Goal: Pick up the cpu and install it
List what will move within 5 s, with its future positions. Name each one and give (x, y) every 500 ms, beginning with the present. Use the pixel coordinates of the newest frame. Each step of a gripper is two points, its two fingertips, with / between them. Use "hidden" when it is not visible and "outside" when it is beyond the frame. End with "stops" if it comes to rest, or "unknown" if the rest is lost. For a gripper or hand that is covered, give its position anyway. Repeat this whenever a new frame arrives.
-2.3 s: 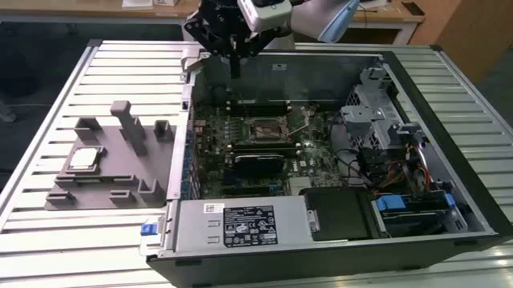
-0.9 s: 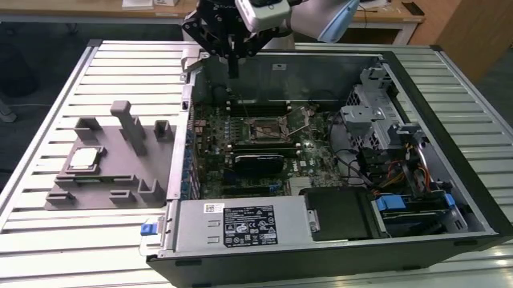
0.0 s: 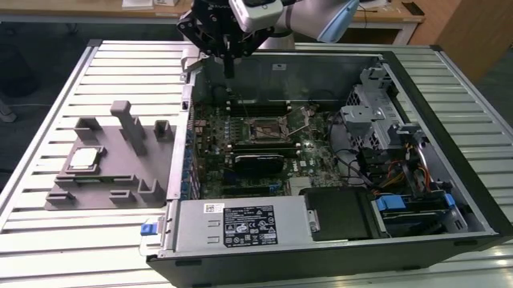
gripper: (231, 80)/(230, 80) (228, 80)/(228, 80) (226, 80)/(225, 80) (223, 80)/(223, 80) (221, 80)/(220, 80) (219, 80)/(219, 80) (217, 80)/(217, 80) (215, 80)/(215, 80) (213, 80)/(212, 80) (210, 80)/(210, 80) (208, 80)/(208, 80)

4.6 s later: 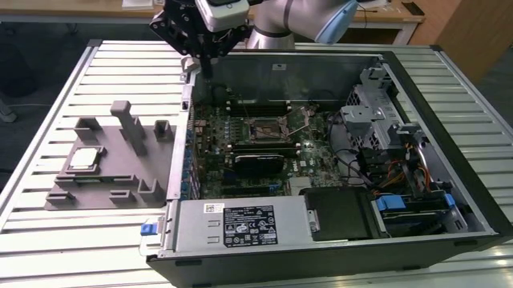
gripper: (210, 80)/(210, 80) (208, 80)/(207, 80) (206, 80)/(205, 80) (203, 80)/(203, 80) (201, 80)/(201, 80) (200, 80)/(199, 80) (198, 80)/(198, 80) (196, 80)/(196, 80) stops

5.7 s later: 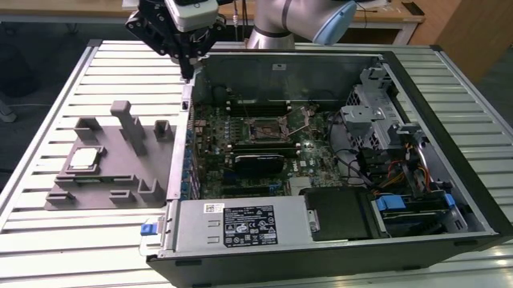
gripper: (191, 80)/(191, 80) (190, 80)/(190, 80) (189, 80)/(188, 80) (186, 80)/(186, 80) (183, 80)/(182, 80) (179, 80)/(179, 80) (175, 81)/(175, 81) (173, 81)/(172, 81) (169, 81)/(168, 81) (166, 81)/(165, 81) (163, 81)/(162, 81)

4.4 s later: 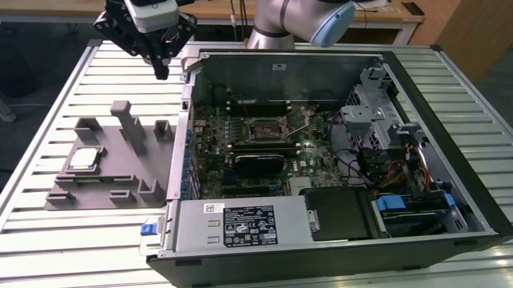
gripper: (166, 81)/(166, 81) (163, 81)/(163, 81) (161, 81)/(161, 81) (159, 81)/(158, 81) (156, 81)/(156, 81) (153, 81)/(152, 81) (150, 82)/(149, 82) (146, 83)/(146, 83) (143, 84)/(143, 84) (139, 85)/(138, 85) (135, 86)/(134, 86)

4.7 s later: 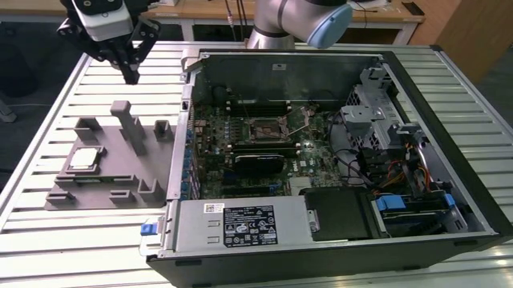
gripper: (137, 85)/(137, 85) (133, 87)/(133, 87) (129, 88)/(129, 88) (125, 89)/(124, 89) (121, 89)/(121, 89) (118, 90)/(118, 90) (116, 91)/(116, 91) (114, 92)/(113, 92) (112, 93)/(111, 93) (110, 94)/(109, 94) (108, 95)/(107, 95)

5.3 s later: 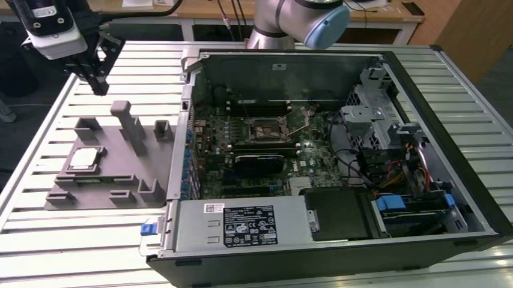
gripper: (107, 96)/(106, 96) (104, 98)/(103, 98) (100, 100)/(99, 100) (96, 101)/(96, 101) (94, 103)/(93, 103) (91, 105)/(90, 105) (88, 107)/(88, 107) (86, 108)/(86, 108) (84, 110)/(84, 110) (84, 112)/(83, 112) (83, 115)/(83, 115)

